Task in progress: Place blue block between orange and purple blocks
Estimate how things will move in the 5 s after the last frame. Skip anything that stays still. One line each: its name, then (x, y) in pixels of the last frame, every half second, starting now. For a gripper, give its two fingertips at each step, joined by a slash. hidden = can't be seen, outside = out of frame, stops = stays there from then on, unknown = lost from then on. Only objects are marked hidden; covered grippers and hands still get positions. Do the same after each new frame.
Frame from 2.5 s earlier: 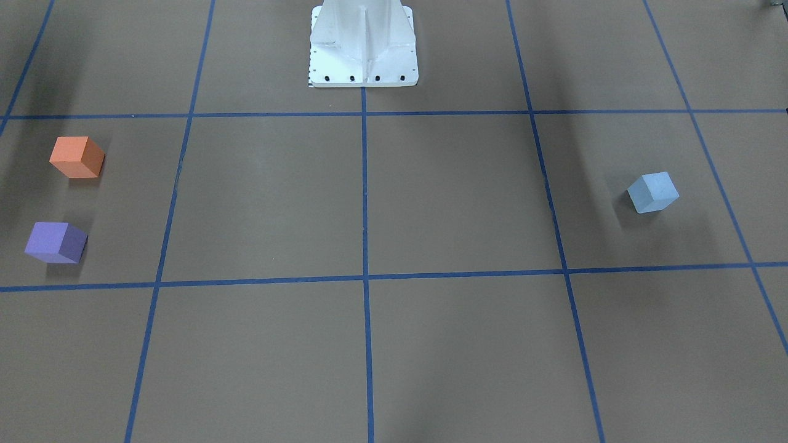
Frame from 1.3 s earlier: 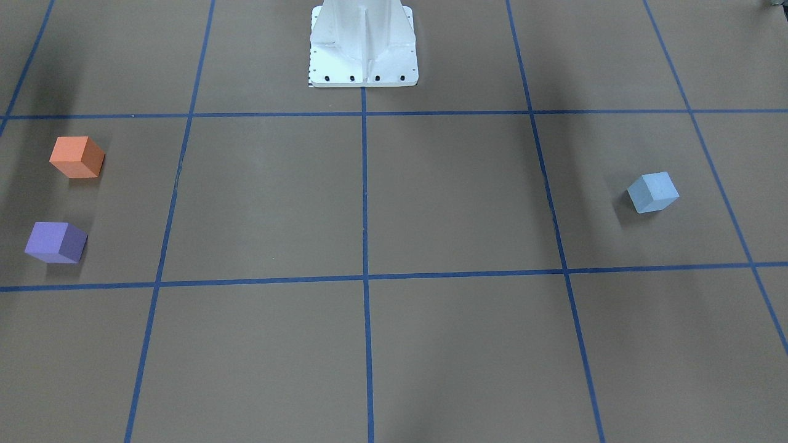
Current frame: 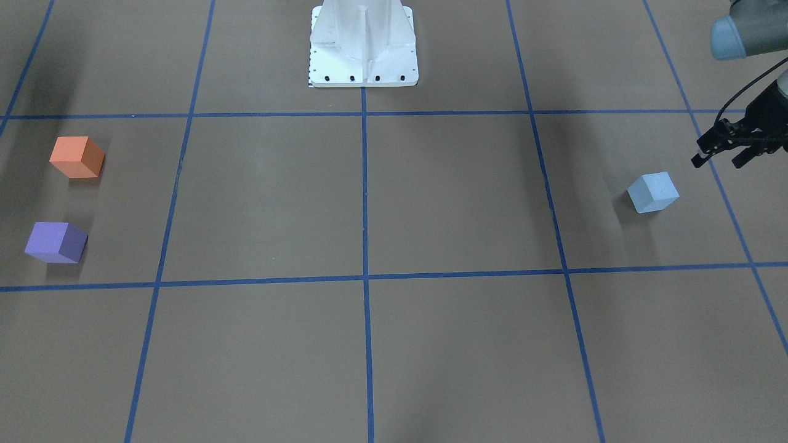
light blue block: (653, 192) (653, 192) (653, 192) (653, 192) (645, 193) (625, 194) (519, 212) (440, 207) (371, 199) stops
robot's left gripper: (733, 167)/(694, 165) (700, 174)/(662, 177) (677, 197)/(638, 200) (673, 199)/(634, 202) (655, 198)/(622, 199) (628, 201)/(604, 200) (534, 217)/(507, 216) (410, 216)/(384, 216) (384, 201)/(355, 201) (392, 205)/(348, 202) (494, 228)/(441, 219)
robot's right gripper: outside outside outside outside outside outside outside outside outside outside (36, 151)/outside

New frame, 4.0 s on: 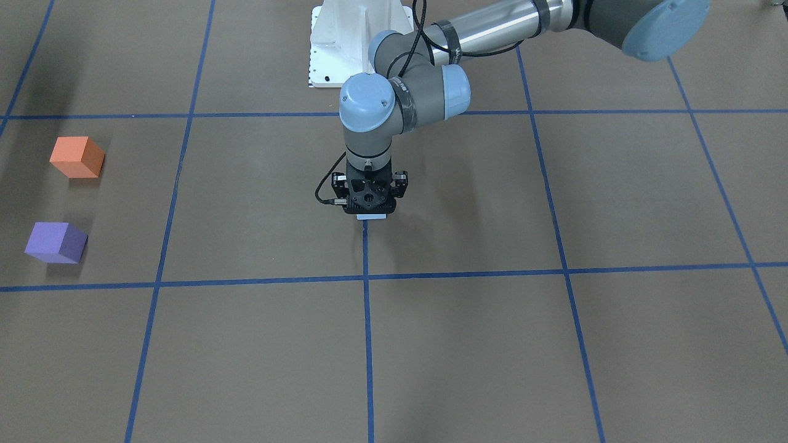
light blue block: (371, 199) (371, 199) (371, 199) (371, 199) (371, 199) (371, 199) (371, 199) (371, 199) (371, 199) (336, 196) (239, 186)
robot's left gripper: (384, 202)/(356, 202) (389, 204)/(345, 201) (482, 226)/(429, 216) (662, 227)/(604, 221) outside/(753, 184) outside outside outside stops
robot's right gripper: outside outside (22, 149)/outside (208, 164)/(159, 189) (337, 143)/(287, 158) (394, 152)/(348, 160) (393, 174)/(350, 180) (384, 187)/(342, 192) (386, 201)/(347, 205) (382, 200)/(356, 203) (312, 187)/(281, 192)

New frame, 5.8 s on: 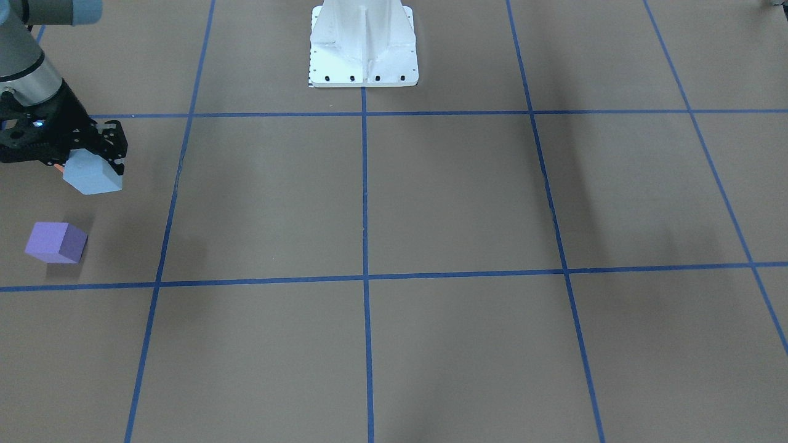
light blue block: (92, 171) (77, 179) (62, 187) (50, 194) (57, 193) (64, 191) stops
robot's right gripper: (124, 173)/(90, 177) (83, 185)/(53, 188) (78, 194)/(50, 196) (76, 199)/(43, 201) (83, 195)/(38, 198) (26, 187)/outside outside outside stops

